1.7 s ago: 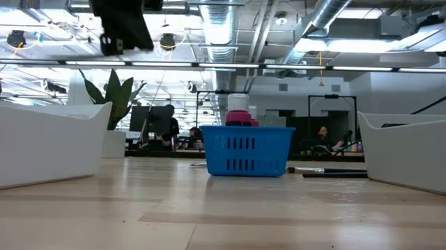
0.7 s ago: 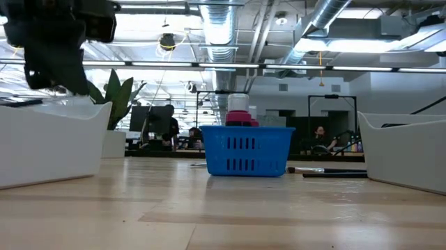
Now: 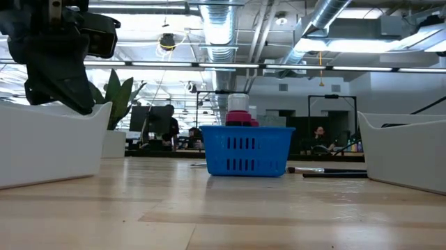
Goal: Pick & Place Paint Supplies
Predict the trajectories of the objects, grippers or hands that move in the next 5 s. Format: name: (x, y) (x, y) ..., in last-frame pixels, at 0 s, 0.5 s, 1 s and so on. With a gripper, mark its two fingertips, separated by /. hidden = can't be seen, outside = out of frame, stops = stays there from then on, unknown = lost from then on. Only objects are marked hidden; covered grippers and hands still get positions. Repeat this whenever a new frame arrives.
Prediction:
robot's left gripper: (89, 110)/(90, 105) (104, 112)/(105, 108) (99, 116)/(99, 114) (125, 50)/(125, 46) (190, 53)/(194, 46) (223, 88)/(228, 85) (210, 72)/(213, 69) (194, 44)/(195, 39) (193, 47)/(193, 44) (192, 55)/(192, 52) (192, 57)/(191, 55)
robot's right gripper: outside outside outside outside outside outside outside (303, 57)/(312, 56) (308, 123)/(300, 116) (292, 149)/(279, 143) (276, 149)/(270, 146)

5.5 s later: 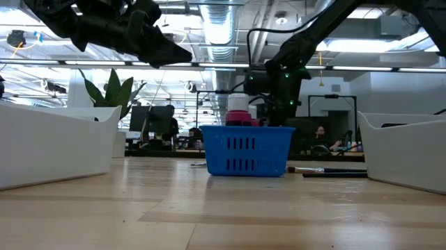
fine silver-tipped paintbrush: (227, 165) (227, 165) (227, 165) (227, 165) (231, 165) (253, 165) (274, 165) (267, 166) (259, 168) (255, 170) (256, 170)
robot's right gripper: (276, 162)/(270, 160) (271, 161)/(266, 159) (268, 160)/(263, 158) (268, 162)/(263, 160) (271, 165)/(266, 164) (276, 168)/(276, 168) (301, 168)/(301, 168) (295, 121)/(295, 121) (352, 109)/(352, 110) (403, 89)/(403, 89) (366, 89)/(366, 89)

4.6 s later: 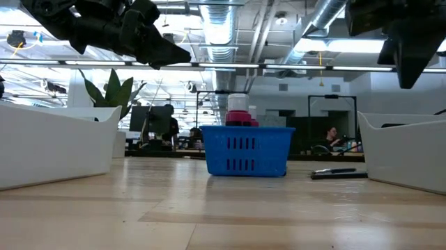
black paintbrush with wide silver ferrule: (334, 171) (333, 171) (331, 171) (331, 171) (331, 171) (331, 171) (330, 171) (329, 171) (331, 170) (332, 157) (330, 132)
thick black-handled brush: (341, 176) (341, 176) (341, 176) (341, 176) (341, 176) (341, 176) (348, 177) stops
robot's right gripper: (405, 89)/(405, 89) (354, 88)/(354, 88) (326, 96)/(321, 102) (321, 134)/(312, 136) (325, 167)/(314, 166) (317, 166)/(307, 165) (322, 176)/(311, 174) (320, 176)/(310, 175) (313, 175)/(312, 174) (315, 175)/(315, 175) (308, 136)/(308, 136)

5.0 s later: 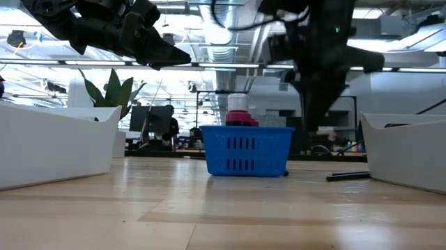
black paintbrush with wide silver ferrule: (330, 131) (360, 95) (389, 60) (411, 46) (421, 66) (431, 97) hidden hidden hidden hidden hidden
robot's left gripper: (190, 60)/(189, 58) (190, 60)/(189, 57) (189, 64)/(187, 62) (188, 65)/(187, 63) (188, 65)/(187, 63) (188, 65)/(187, 63) (188, 65)/(187, 63) (188, 65)/(187, 63) (188, 65)/(187, 63) (183, 80)/(182, 79) (184, 79)/(183, 78)
robot's right gripper: (307, 132)/(307, 132) (317, 79)/(317, 79) (336, 53)/(336, 53) (367, 56)/(367, 56) (403, 75)/(403, 75) (414, 111)/(414, 111) (410, 118)/(412, 118) (354, 102)/(361, 104) (309, 85)/(314, 84) (256, 94)/(260, 95) (225, 114)/(231, 117)

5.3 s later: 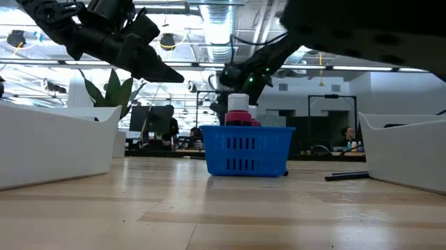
robot's left gripper: (183, 80)/(182, 79) (183, 80)/(182, 79) (184, 79)/(183, 77) (184, 79)/(183, 78) (184, 79)/(183, 78) (183, 80)/(182, 79) (187, 91)/(189, 90) (212, 64)/(216, 62) (244, 91)/(248, 91) (226, 137)/(231, 136) (225, 131)/(225, 131)
robot's right gripper: (219, 140)/(227, 142) (218, 121)/(224, 124) (242, 145)/(248, 147) (248, 150)/(252, 151) (254, 150)/(257, 151) (221, 130)/(225, 132) (239, 108)/(243, 109) (278, 75)/(283, 78) (292, 80)/(296, 84) (294, 93)/(299, 96) (294, 93)/(299, 96)

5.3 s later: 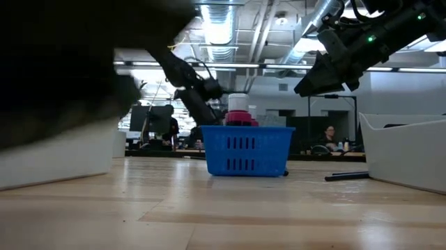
small dark paintbrush: (199, 158) (199, 158) hidden hidden hidden hidden hidden (184, 158) (182, 159) (179, 159) (178, 159)
robot's left gripper: (224, 150)/(224, 150) (217, 157)/(217, 157) (238, 143)/(238, 143) (219, 159)/(219, 159) (232, 145)/(232, 145) (230, 157)/(230, 157) (211, 161)/(211, 161) (202, 159)/(202, 159) (203, 128)/(204, 127) (204, 136)/(203, 138) (199, 148)/(198, 150)
robot's right gripper: (295, 92)/(299, 95) (296, 92)/(300, 95) (296, 92)/(301, 96) (298, 94)/(302, 97) (299, 95)/(303, 98) (300, 96)/(303, 99) (301, 97)/(304, 100) (302, 99)/(305, 102) (304, 102)/(307, 104) (310, 108)/(313, 110) (309, 108)/(313, 109)

